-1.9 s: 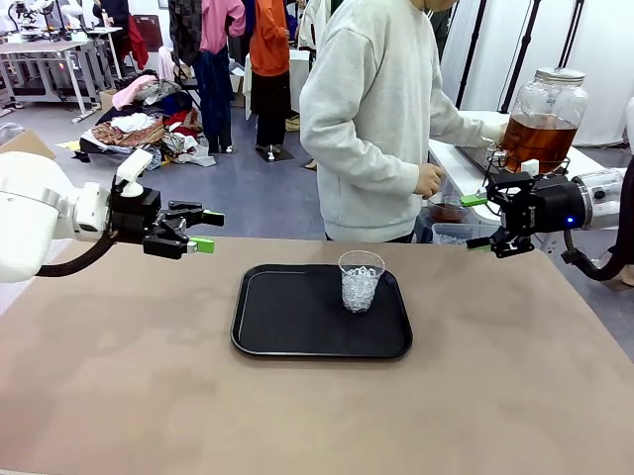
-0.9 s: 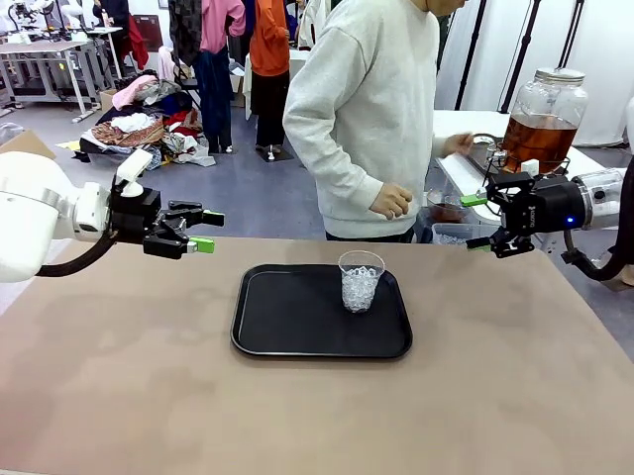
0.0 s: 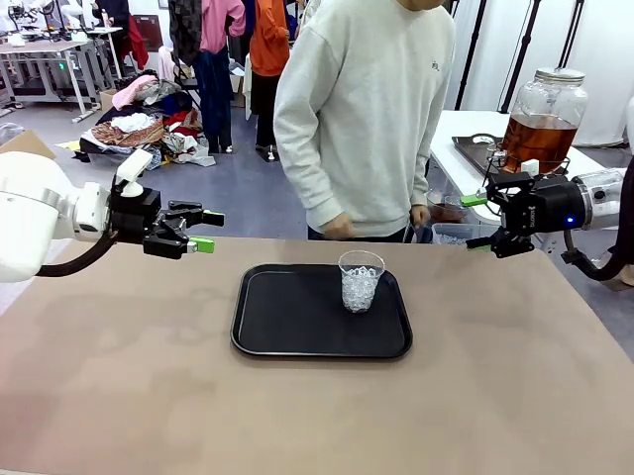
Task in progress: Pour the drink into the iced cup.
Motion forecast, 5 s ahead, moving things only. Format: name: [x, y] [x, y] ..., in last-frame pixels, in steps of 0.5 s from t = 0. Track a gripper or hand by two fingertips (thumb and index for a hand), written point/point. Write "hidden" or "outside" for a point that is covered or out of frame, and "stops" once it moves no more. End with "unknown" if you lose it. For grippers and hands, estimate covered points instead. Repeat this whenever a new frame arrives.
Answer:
hand on the left: [352, 232]/[349, 238] [275, 236]/[270, 244] outside outside outside outside outside outside outside outside outside
hand on the right: [414, 222]/[418, 228] [399, 237]/[404, 242] [387, 240]/[392, 247] [384, 199]/[384, 206] [371, 206]/[369, 230] [366, 213]/[364, 243] [364, 217]/[361, 248] [362, 222]/[359, 253] [364, 219]/[362, 250] stops
robot's right gripper: [467, 245]/[461, 204] [467, 245]/[461, 204] [467, 245]/[461, 204] [467, 245]/[461, 204] [467, 245]/[461, 204] [467, 245]/[461, 204] [467, 245]/[461, 204] [466, 245]/[461, 204] [460, 233]/[465, 210] [460, 235]/[468, 223] [457, 232]/[466, 223]

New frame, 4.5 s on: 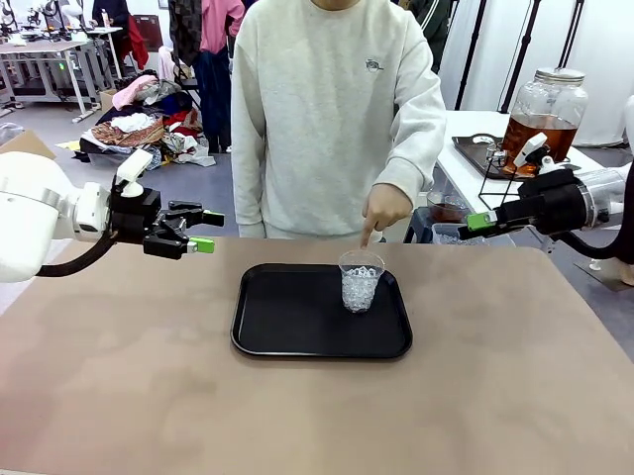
hand on the right: [364, 216]/[363, 248] [365, 215]/[363, 248] [366, 215]/[364, 248] [367, 214]/[365, 247] [367, 213]/[365, 246] [368, 211]/[366, 244] [369, 212]/[367, 244] [369, 211]/[368, 244] [368, 210]/[366, 242] [367, 210]/[365, 242] [383, 188]/[388, 194]
robot's right gripper: [460, 235]/[468, 223] [457, 232]/[466, 223] [440, 238]/[453, 252] [429, 247]/[441, 268] [429, 247]/[442, 268] [418, 251]/[428, 275] [401, 260]/[409, 288] [399, 262]/[406, 290] [396, 264]/[403, 291] [382, 266]/[388, 291] [377, 267]/[383, 292]

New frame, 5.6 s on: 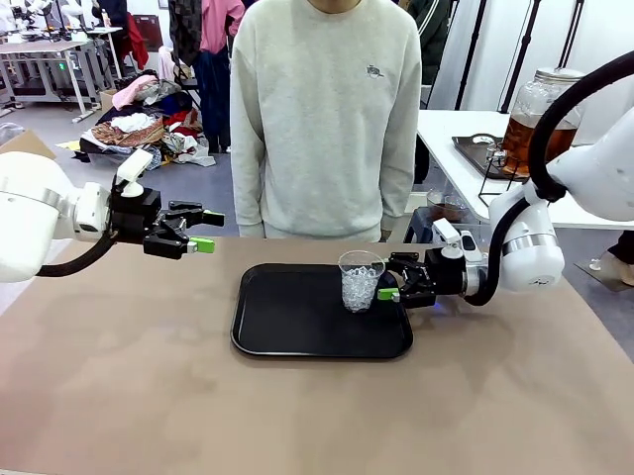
clear plastic cup with ice: [361, 282] [361, 282] [358, 282] [356, 283] [353, 283] [351, 282] [351, 276] [360, 246] [365, 215] stops
hand on the right: [382, 237]/[386, 244] [382, 240]/[386, 247] outside outside outside outside outside outside outside outside [343, 178]/[389, 171]
robot's right gripper: [373, 268]/[380, 293] [368, 271]/[375, 295] [361, 272]/[369, 296] [353, 273]/[361, 297] [346, 276]/[352, 299] [342, 277]/[346, 295] [340, 278]/[343, 292] [349, 237]/[354, 250] [351, 214]/[357, 225] stops

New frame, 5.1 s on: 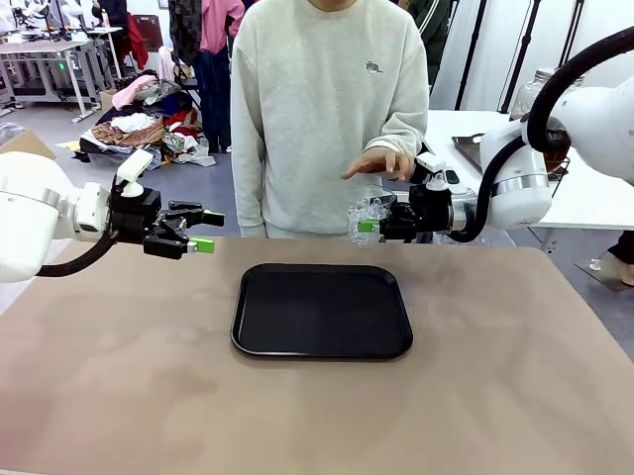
clear plastic cup with ice: [368, 215] [368, 215] [368, 215] [369, 215] [371, 214] [374, 214] [386, 213] [389, 212] [385, 205] [382, 199] [378, 193]
hand on the right: [343, 178]/[389, 171] [343, 188]/[389, 183] [343, 198]/[388, 195] [344, 202]/[390, 199] [347, 201]/[393, 199] [349, 201]/[396, 198] [361, 200]/[408, 197] [365, 197]/[412, 193] [363, 187]/[406, 183] [363, 181]/[402, 183] [363, 174]/[398, 182]
robot's right gripper: [354, 215]/[359, 226] [354, 215]/[359, 226] [354, 215]/[359, 226] [354, 215]/[359, 226] [354, 215]/[359, 226] [358, 215]/[363, 226] [380, 213]/[385, 224] [375, 212]/[382, 226] [394, 213]/[403, 229] [416, 217]/[424, 233] [428, 220]/[436, 238]

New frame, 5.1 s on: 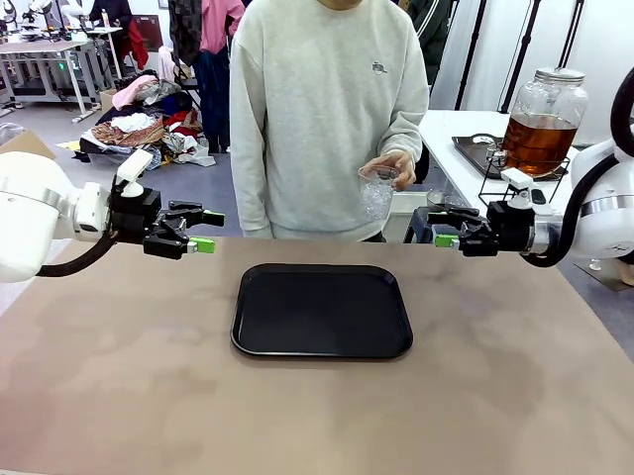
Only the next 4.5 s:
clear plastic cup with ice: [377, 192] [402, 189] [435, 186] [458, 184] [470, 184] [477, 184] stops
hand on the left: outside outside [348, 231]/[344, 238] [451, 166]/[453, 179] [486, 147]/[491, 151] [495, 144]/[500, 141] [498, 143]/[504, 140] [502, 141]/[508, 138] [506, 138]/[511, 135] [508, 137]/[513, 134]
hand on the right: [363, 173]/[397, 182] [386, 172]/[420, 180] [417, 173]/[453, 177] [440, 175]/[475, 174] [454, 175]/[484, 171] [463, 176]/[489, 170] stops

